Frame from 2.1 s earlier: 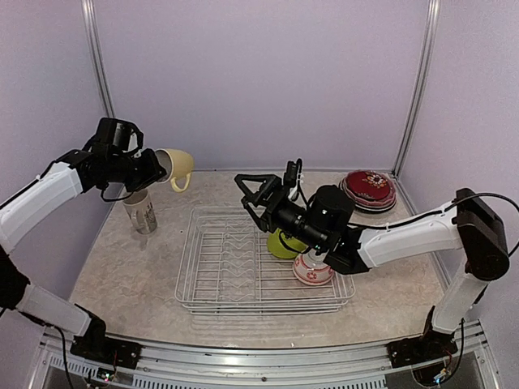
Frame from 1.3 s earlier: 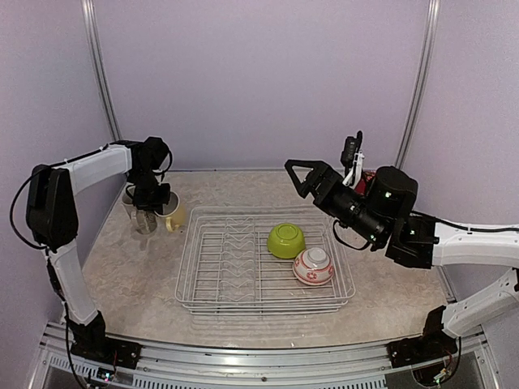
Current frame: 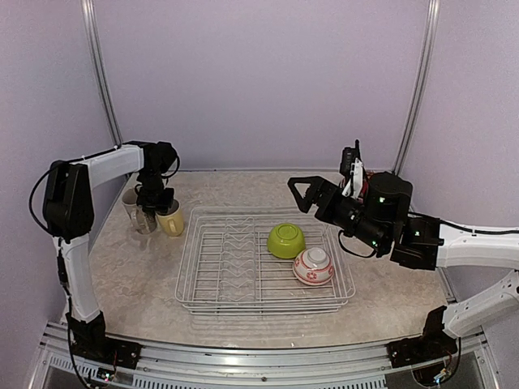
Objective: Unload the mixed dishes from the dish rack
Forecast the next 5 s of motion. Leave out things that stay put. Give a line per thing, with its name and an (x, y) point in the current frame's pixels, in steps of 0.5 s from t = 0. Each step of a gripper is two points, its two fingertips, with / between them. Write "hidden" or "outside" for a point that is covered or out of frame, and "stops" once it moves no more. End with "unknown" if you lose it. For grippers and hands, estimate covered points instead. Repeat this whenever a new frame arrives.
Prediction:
red and white patterned bowl: (313, 267) (313, 267) (313, 267) (313, 267) (313, 267) (314, 267) (312, 266) (306, 264) (301, 260) (300, 253) (295, 255)
robot's left gripper: (156, 216)/(165, 217) (149, 202)/(164, 203) (155, 180)/(172, 175) (165, 170)/(180, 165) (165, 170)/(180, 164) (169, 172)/(184, 166) (173, 174)/(188, 169) (198, 188)/(212, 182) (244, 225)/(254, 214) (275, 242)/(288, 227) (293, 237)/(299, 226)
robot's right gripper: (291, 181)/(315, 192) (282, 206)/(317, 206) (296, 253)/(327, 242) (304, 256)/(330, 249) (305, 257)/(325, 252) (307, 256)/(322, 251) (307, 253)/(323, 250) (306, 249)/(321, 250) (309, 245)/(321, 250) (309, 234)/(318, 241) (306, 229)/(314, 237)

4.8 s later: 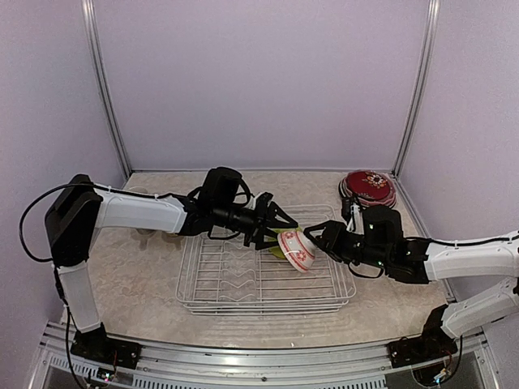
red and white patterned bowl: (298, 250) (295, 263) (308, 264) (311, 264) (310, 262) (301, 249) (220, 222) (153, 236) (143, 253) (148, 264) (148, 264)
robot's left gripper: (287, 241)/(297, 226) (300, 239)/(300, 239) (301, 248)/(314, 241) (282, 254)/(304, 255) (291, 255)/(295, 256) (285, 251)/(286, 251) (207, 216)/(208, 216) (126, 247)/(127, 246) (134, 273)/(135, 272) (131, 277)/(137, 268) (116, 261)/(133, 235)
robot's right gripper: (306, 231)/(315, 238) (307, 229)/(310, 231) (317, 220)/(326, 224) (341, 218)/(358, 222) (355, 222)/(372, 225) (360, 221)/(377, 225) (368, 219)/(390, 225) (356, 219)/(380, 225) (346, 223)/(371, 228) (334, 228)/(361, 231) (316, 224)/(347, 223)

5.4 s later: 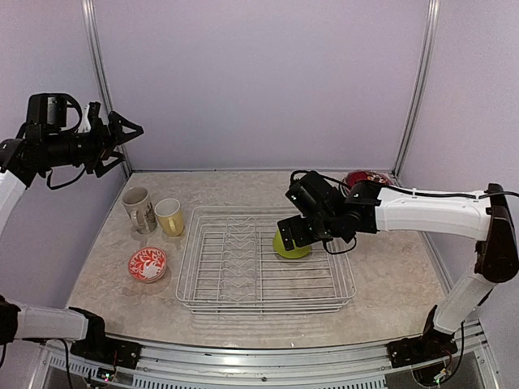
green bowl: (292, 241) (292, 241) (292, 241) (298, 241) (304, 241) (305, 241) (307, 240) (311, 240) (317, 238) (321, 236) (322, 233)
robot's left gripper: (124, 156)/(142, 131) (147, 154)/(167, 136) (136, 159)/(157, 143) (136, 157)/(156, 142) (139, 159)/(159, 144) (141, 161)/(161, 145) (142, 161)/(162, 146) (143, 162)/(163, 146) stops
robot's right gripper: (283, 235)/(317, 224) (273, 245)/(304, 228) (271, 248)/(299, 229) (280, 249)/(307, 230) (287, 248)/(315, 230) (284, 249)/(311, 232) (287, 246)/(313, 228) (292, 244)/(317, 227) (299, 238)/(323, 224) (305, 231)/(327, 219) (313, 232)/(328, 223)

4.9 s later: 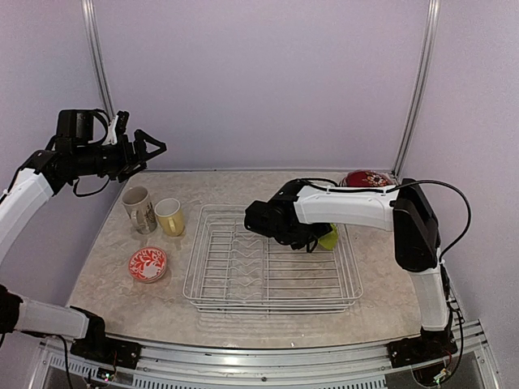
green bowl: (322, 233) (323, 232) (323, 231) (318, 232) (313, 235) (299, 227) (269, 212) (242, 206) (228, 208) (219, 211) (215, 209)
robot's left gripper: (146, 164)/(165, 147) (147, 164)/(165, 148) (147, 165)/(166, 149) (147, 165)/(166, 148) (150, 168)/(168, 150) (165, 175)/(181, 158) (220, 215)/(239, 211) (208, 210)/(227, 212) (205, 213)/(216, 215) (204, 212)/(206, 212) (202, 212)/(203, 212)
robot's right gripper: (311, 232)/(328, 222) (316, 228)/(328, 220) (319, 223)/(326, 217) (324, 217)/(325, 216) (324, 220)/(324, 220) (321, 218)/(322, 218) (286, 205)/(286, 205) (259, 199)/(259, 199) (247, 203)/(248, 203) (240, 206)/(242, 205) (232, 211)/(262, 206)

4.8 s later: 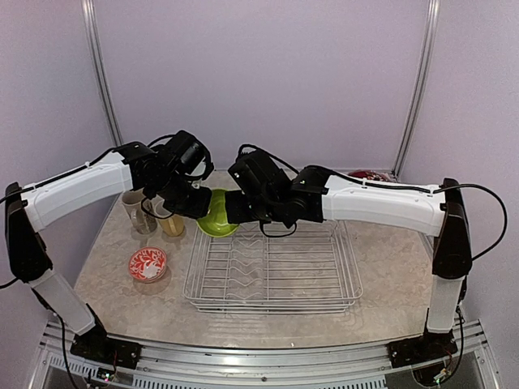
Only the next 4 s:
green bowl: (217, 213) (208, 204) (184, 200) (155, 232) (147, 251) (148, 259) stops
robot's left gripper: (203, 213)/(205, 213) (194, 206)/(196, 206) (163, 209)/(164, 209) (132, 248)/(133, 248) (135, 266)/(136, 265) (134, 272)/(141, 267) (117, 259)/(136, 243) (82, 153)/(106, 129) (38, 98)/(55, 77)
robot's right gripper: (227, 207)/(250, 204) (248, 214)/(283, 208) (264, 216)/(299, 210) (272, 217)/(306, 212) (272, 213)/(306, 209) (275, 216)/(308, 212) (297, 199)/(333, 196) (352, 143)/(388, 142) (419, 79)/(453, 88)

